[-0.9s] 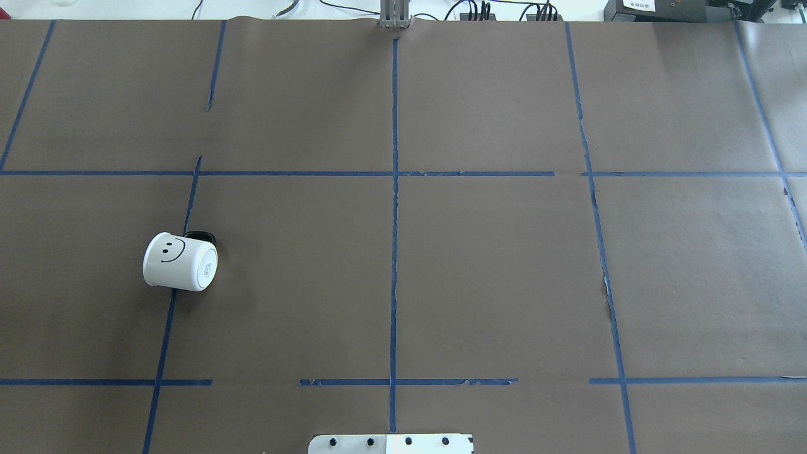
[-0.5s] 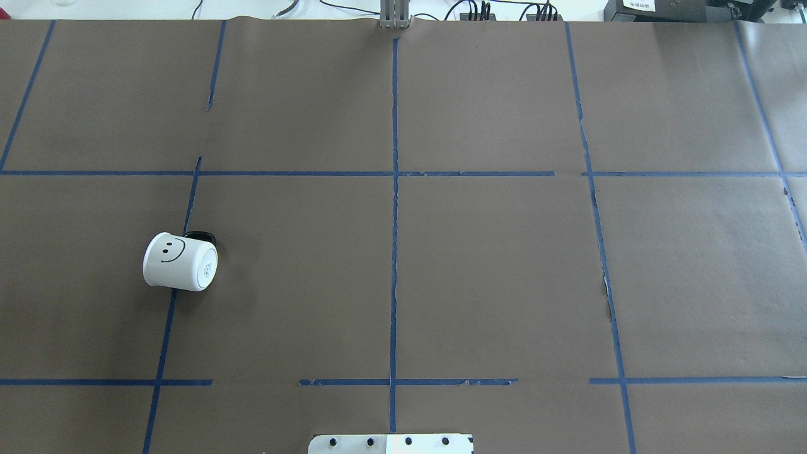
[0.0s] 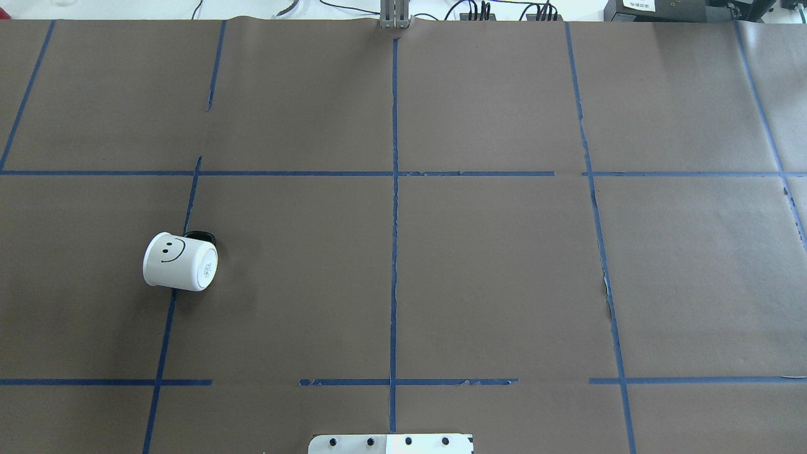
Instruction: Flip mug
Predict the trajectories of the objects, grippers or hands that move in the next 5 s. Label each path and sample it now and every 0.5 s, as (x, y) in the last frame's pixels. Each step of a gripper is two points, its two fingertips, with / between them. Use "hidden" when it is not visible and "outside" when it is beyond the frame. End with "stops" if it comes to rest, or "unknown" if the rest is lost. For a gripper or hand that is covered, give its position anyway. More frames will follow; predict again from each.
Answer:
white smiley mug: (180, 261) (180, 261) (180, 261) (180, 261) (180, 261) (180, 261) (193, 253) (214, 239) (241, 224) (298, 206) (350, 210)
robot's left gripper: outside outside outside (72, 232)/(105, 227) (119, 242)/(139, 234) (156, 242)/(169, 236) (185, 260)/(193, 255) (214, 247)/(214, 247) (256, 213)/(256, 212) (317, 187)/(318, 186) (379, 195)/(381, 194)

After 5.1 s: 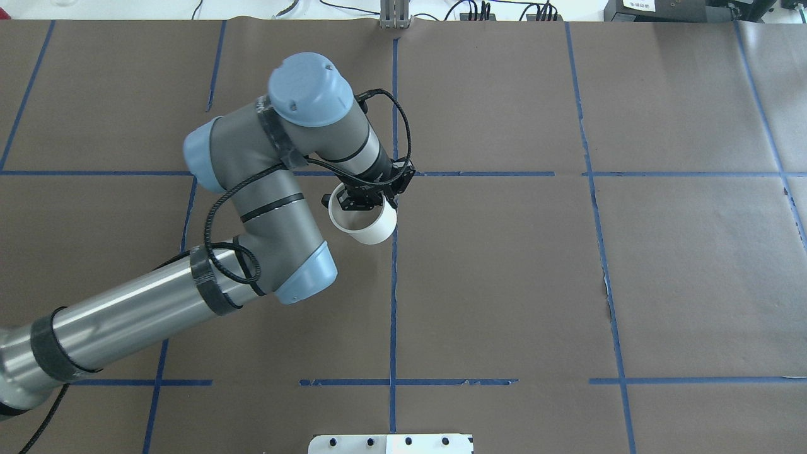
white smiley mug: (363, 216) (378, 236) stops
robot's left gripper: (388, 206)/(390, 205) (399, 233)/(403, 232) (386, 232)/(425, 215) (302, 190)/(357, 174) (120, 138)/(177, 144) outside outside outside stops

